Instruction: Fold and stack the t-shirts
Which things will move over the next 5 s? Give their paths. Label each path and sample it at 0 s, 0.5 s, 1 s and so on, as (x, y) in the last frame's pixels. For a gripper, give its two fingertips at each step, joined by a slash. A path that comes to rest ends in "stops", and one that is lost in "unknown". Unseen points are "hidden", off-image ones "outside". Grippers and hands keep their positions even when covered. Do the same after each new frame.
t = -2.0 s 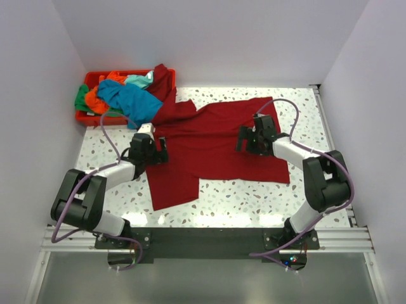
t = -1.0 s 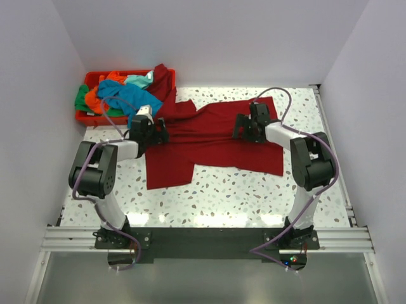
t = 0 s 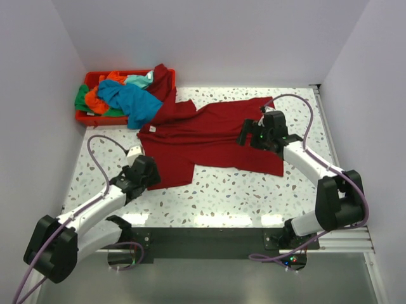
robot's left gripper: (141, 180)/(156, 175) (142, 189)/(151, 185) (143, 186)/(149, 184) (148, 183)/(148, 183) (150, 174)/(150, 174) (153, 171)/(153, 171) (154, 171)/(154, 171) (154, 171)/(154, 171) (154, 170)/(154, 170) (155, 169)/(155, 169) (145, 170)/(145, 170)
robot's right gripper: (237, 141)/(255, 144) (234, 142)/(252, 146) (234, 142)/(252, 146) (235, 143)/(252, 146) (249, 156)/(269, 160) (267, 168)/(284, 174) (276, 172)/(286, 176) (279, 172)/(280, 173) (278, 169)/(278, 169) (276, 176)/(276, 176) (274, 179)/(274, 179)

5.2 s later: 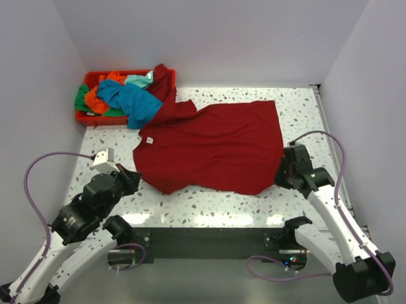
dark red t-shirt: (209, 146) (207, 148) (209, 146) (209, 143) (211, 138) (211, 136) (211, 136) (211, 136) (211, 138) (212, 145) (212, 148)
robot's left gripper: (141, 173)/(141, 173) (146, 172)/(146, 172) (152, 158)/(152, 158) (152, 146)/(152, 146) (148, 133)/(148, 133) (146, 127)/(146, 127) (142, 126)/(159, 122) (148, 140)/(167, 137) (156, 155)/(174, 151) (152, 167)/(169, 162) (154, 176)/(172, 171)
robot's right gripper: (275, 181)/(275, 181) (276, 176)/(276, 176) (269, 168)/(269, 168) (274, 153)/(274, 153) (278, 147)/(278, 147) (279, 144)/(279, 144) (272, 141)/(284, 146) (259, 138)/(273, 143) (250, 150)/(262, 155) (254, 162)/(267, 167) (260, 171)/(273, 176)

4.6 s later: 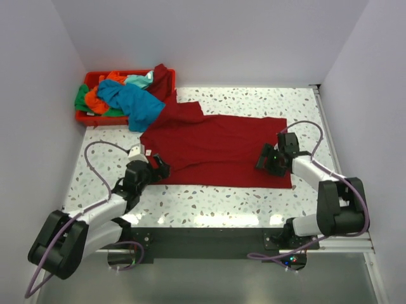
robot's left gripper: (151, 171)/(169, 165) (154, 176)/(172, 172) (161, 167)/(180, 165) (158, 172)/(177, 170) (158, 179)/(176, 175) (165, 176)/(179, 175) (172, 171)/(179, 171) (174, 171)/(178, 171) (181, 165)/(181, 165) (191, 155)/(191, 155) (194, 149)/(194, 149)
robot's right gripper: (255, 167)/(269, 172) (260, 170)/(274, 175) (249, 167)/(263, 171) (248, 170)/(262, 174) (252, 177)/(266, 181) (253, 172)/(268, 175) stops

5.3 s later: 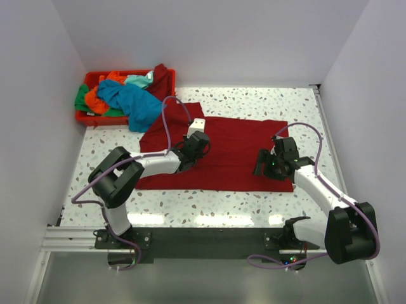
dark red t-shirt: (211, 152) (211, 152) (211, 152) (211, 152) (212, 155) (213, 163) (214, 170) (213, 173) stops
robot's left gripper: (196, 147)/(196, 147) (192, 145)/(202, 146) (179, 143)/(199, 144) (167, 159)/(186, 159) (166, 165)/(185, 163) (166, 174)/(186, 171) (167, 183)/(187, 180) (167, 190)/(187, 188) (170, 181)/(191, 180) (172, 176)/(193, 177) (171, 180)/(191, 180)
robot's right gripper: (253, 173)/(268, 176) (254, 173)/(269, 176) (252, 165)/(266, 168) (246, 165)/(260, 168) (246, 167)/(260, 169) (249, 178)/(264, 181) (251, 188)/(266, 192) (252, 191)/(268, 194) (246, 177)/(262, 179) (246, 181)/(262, 183) (247, 183)/(263, 186)

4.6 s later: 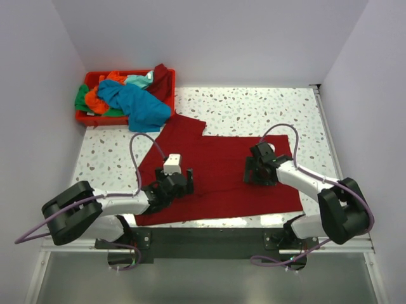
robot's left gripper: (171, 179)/(192, 180) (171, 180)/(191, 181) (169, 182)/(189, 182) (170, 170)/(191, 171) (164, 134)/(185, 132) (169, 119)/(190, 118) (167, 122)/(188, 120) (160, 120)/(181, 119) (163, 115)/(183, 113) (169, 109)/(186, 108) (169, 115)/(187, 114)
robot's right gripper: (246, 181)/(263, 183) (248, 184)/(264, 187) (247, 191)/(264, 195) (246, 176)/(264, 180) (259, 143)/(275, 149) (293, 133)/(299, 137) (290, 142)/(296, 146) (288, 149)/(293, 152) (290, 149)/(290, 149) (288, 149)/(288, 149) (287, 152)/(287, 152)

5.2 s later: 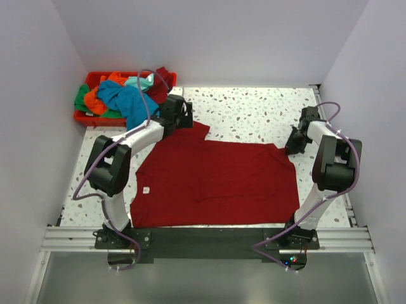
dark red t-shirt: (212, 181) (212, 181) (211, 182) (211, 184) (211, 184) (211, 184) (211, 184) (211, 183) (212, 181) (213, 173) (214, 166)
robot's left gripper: (171, 121)/(189, 121) (173, 131)/(188, 131) (170, 140)/(185, 140) (171, 152)/(187, 153) (163, 134)/(172, 134) (162, 132)/(169, 132) (164, 130)/(168, 130) (166, 130)/(166, 130) (164, 123)/(164, 123) (165, 108)/(165, 108) (166, 104)/(166, 104)
robot's right gripper: (286, 154)/(286, 154) (286, 155)/(286, 155) (292, 162)/(292, 162) (293, 166)/(293, 166) (293, 161)/(293, 161) (293, 159)/(293, 159) (293, 159)/(293, 159) (293, 158)/(293, 158) (294, 145)/(294, 145) (293, 135)/(293, 135) (291, 130)/(291, 130)

